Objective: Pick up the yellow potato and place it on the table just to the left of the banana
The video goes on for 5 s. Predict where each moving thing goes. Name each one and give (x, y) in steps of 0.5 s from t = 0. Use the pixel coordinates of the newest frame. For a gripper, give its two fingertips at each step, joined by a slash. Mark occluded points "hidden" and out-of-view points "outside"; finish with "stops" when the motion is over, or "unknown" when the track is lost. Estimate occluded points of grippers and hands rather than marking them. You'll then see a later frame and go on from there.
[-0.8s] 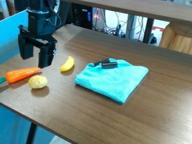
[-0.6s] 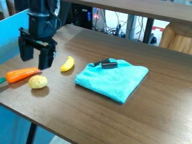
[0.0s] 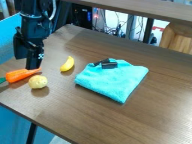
yellow potato: (38, 82) (38, 82) (38, 82) (38, 83) (40, 84) (34, 58) (22, 29) (26, 41) (34, 51) (37, 53) (40, 54)
black robot gripper: (22, 58)/(32, 69) (23, 62)/(30, 73) (27, 70)/(33, 81) (31, 79)/(37, 89) (35, 81)/(41, 92) (30, 58)/(39, 66) (17, 32)/(28, 36) (21, 44)/(31, 47) (29, 54)/(40, 57) (31, 55)/(43, 59) (33, 57)/(46, 61)

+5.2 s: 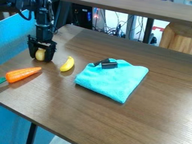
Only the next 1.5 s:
yellow potato: (41, 54) (41, 54) (44, 55) (47, 56)
black robot gripper: (34, 57)/(47, 62) (34, 57)/(47, 62) (34, 51)/(48, 56) (29, 48)/(44, 54)

